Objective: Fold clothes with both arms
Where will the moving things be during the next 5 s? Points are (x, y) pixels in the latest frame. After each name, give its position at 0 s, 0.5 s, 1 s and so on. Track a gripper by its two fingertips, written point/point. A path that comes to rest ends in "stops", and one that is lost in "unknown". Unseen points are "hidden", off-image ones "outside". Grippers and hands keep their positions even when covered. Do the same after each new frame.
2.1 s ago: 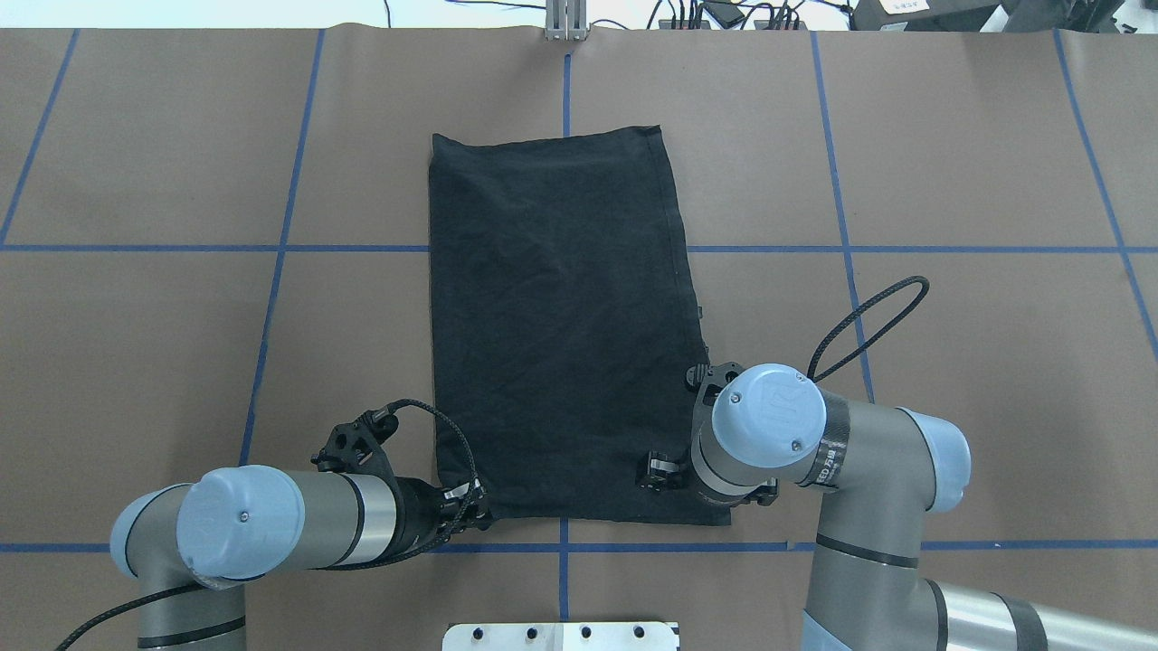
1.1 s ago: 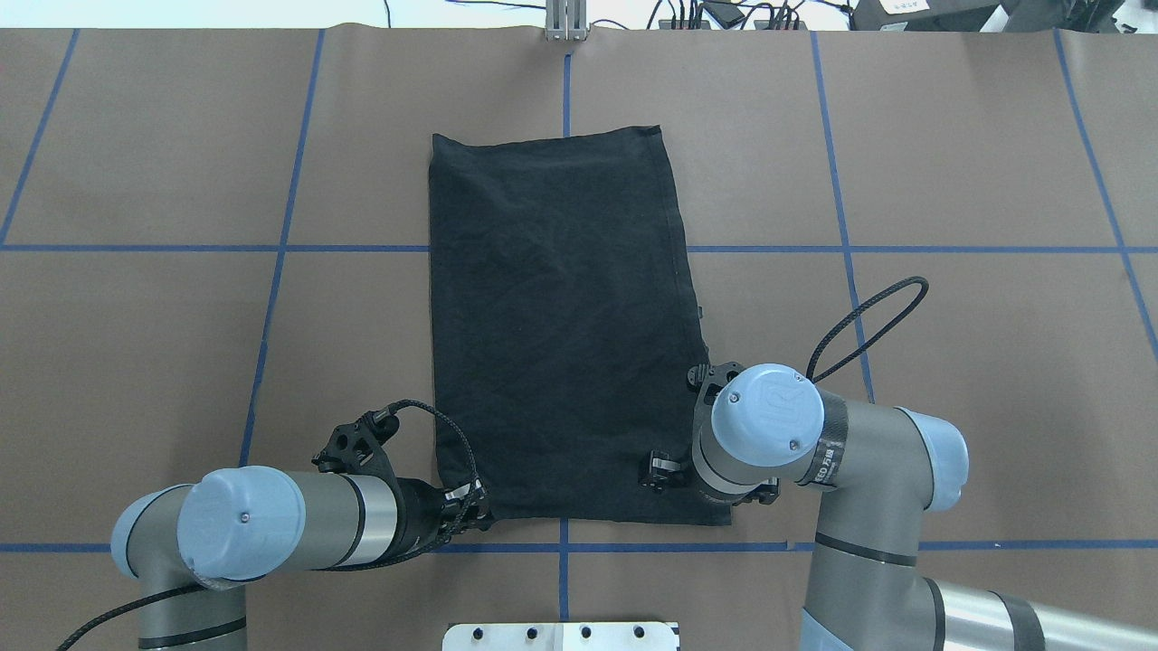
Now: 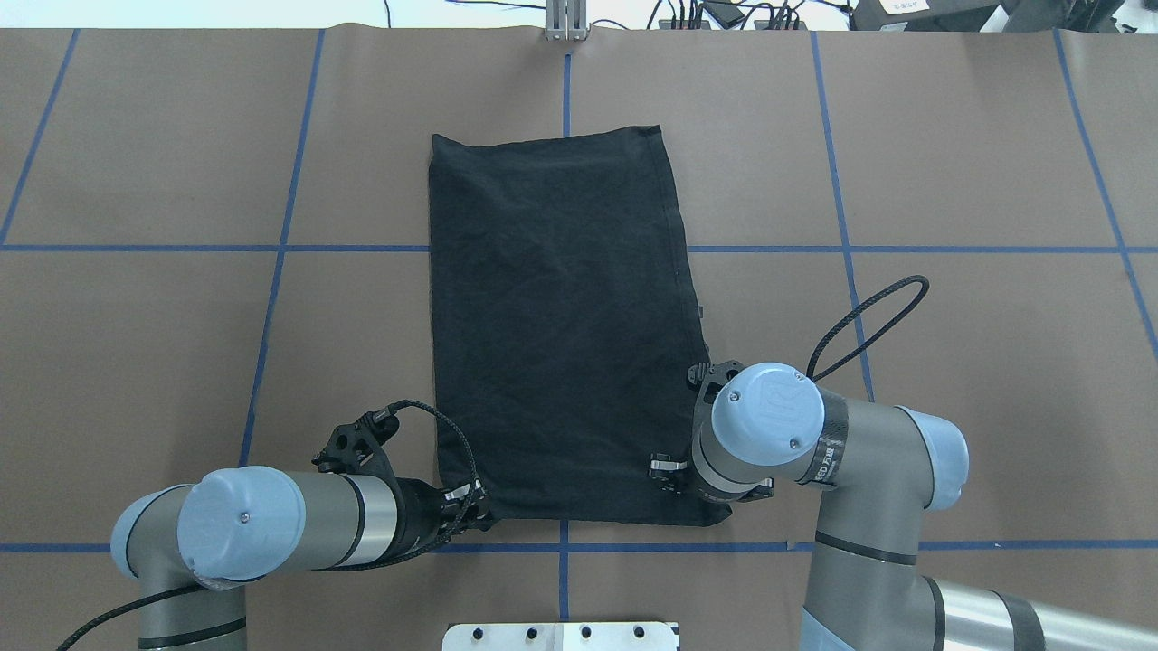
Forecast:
black garment: (566, 333) (567, 332) (569, 333) (578, 346) (590, 360) (594, 357) (590, 324) (591, 303) (585, 284) (581, 273) (578, 266)
robot's left gripper: (486, 516)/(488, 514) (486, 515)/(488, 513) (487, 515)/(489, 513) (491, 530)/(493, 528) (495, 564)/(497, 563) (508, 558)/(510, 556) (495, 420)/(497, 418) (490, 302)/(492, 300) (478, 214)/(480, 212) (468, 165)/(470, 163) (472, 162)/(474, 160)
robot's right gripper: (678, 490)/(712, 495) (693, 490)/(695, 490) (689, 486)/(691, 486) (714, 523)/(716, 523) (737, 536)/(739, 536) (737, 479)/(739, 479) (728, 407)/(730, 408) (706, 311)/(708, 312) (668, 217)/(669, 218) (681, 185)/(682, 186) (673, 193)/(675, 194)

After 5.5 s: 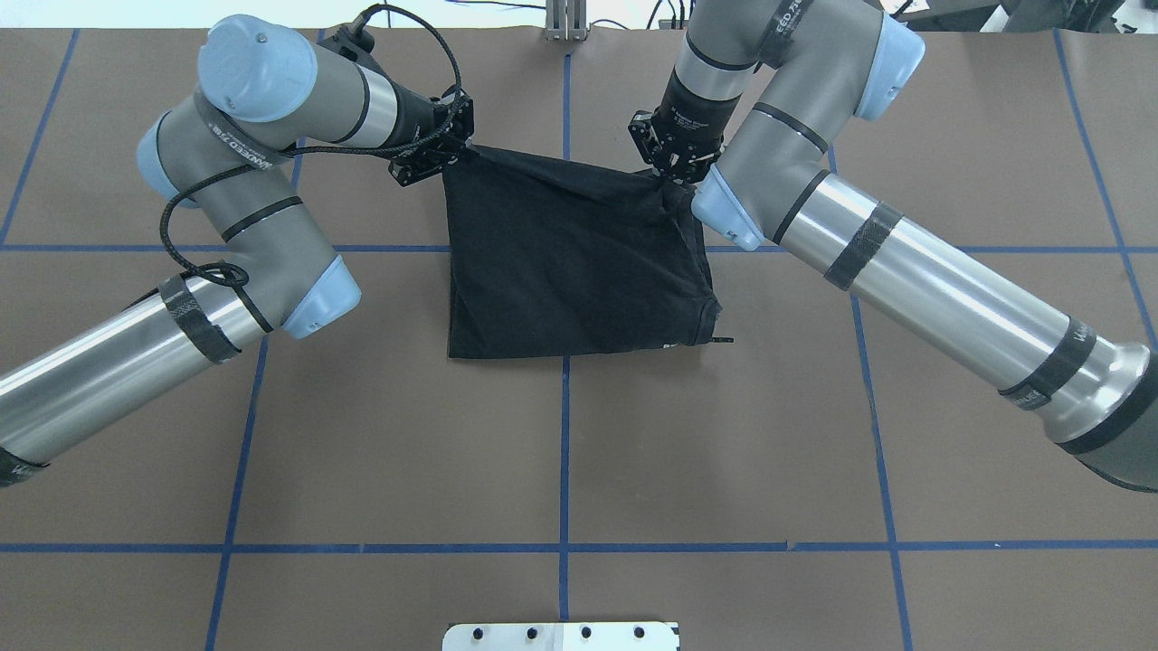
robot's left gripper: (472, 154)/(473, 152) (466, 153)/(486, 130) (432, 140)/(476, 85) (396, 170)/(445, 117) (396, 175)/(447, 121) (412, 167)/(465, 112) (413, 168)/(467, 112) (412, 168)/(466, 113) (381, 171)/(442, 126) (212, 196)/(281, 180) outside/(72, 207)
robot's right gripper: (661, 190)/(663, 191) (658, 170)/(684, 182) (637, 137)/(698, 164) (593, 190)/(657, 210) (618, 226)/(680, 238) (664, 217)/(726, 226) (679, 209)/(740, 216) (674, 207)/(734, 212) (714, 135)/(778, 137) (843, 110)/(912, 104) (1003, 156)/(1073, 145)

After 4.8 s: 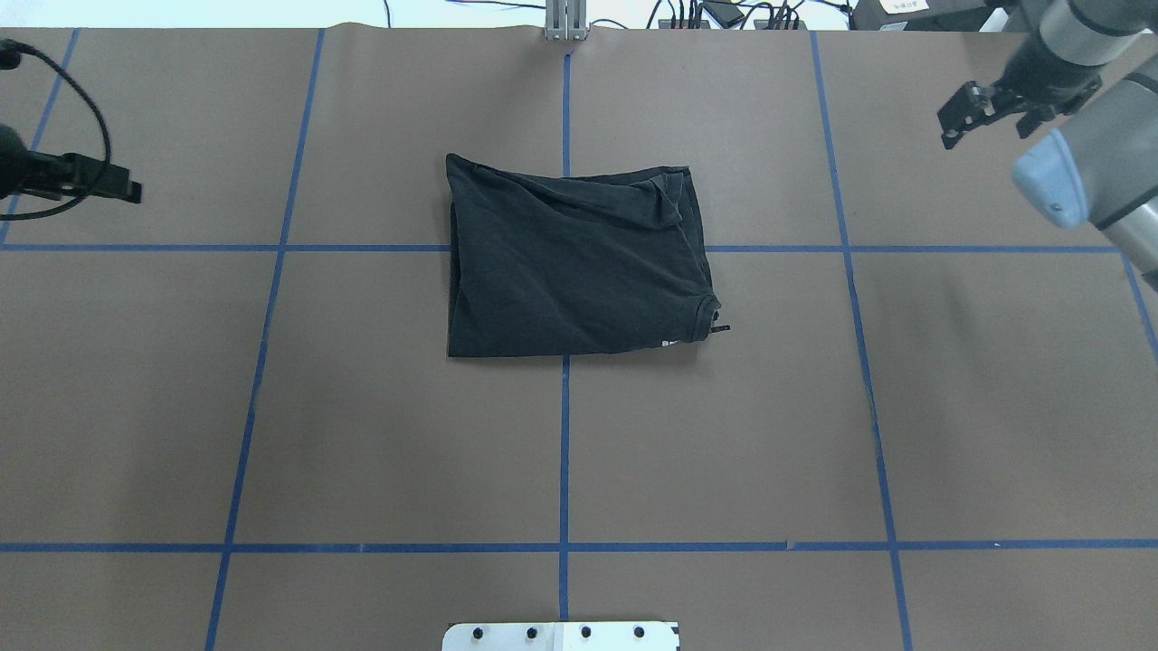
robot's left gripper: (68, 192)/(142, 195) outside outside outside outside outside outside outside outside stops
robot's right gripper: (944, 144)/(1014, 133) (1109, 152)/outside outside outside outside outside outside outside outside stops

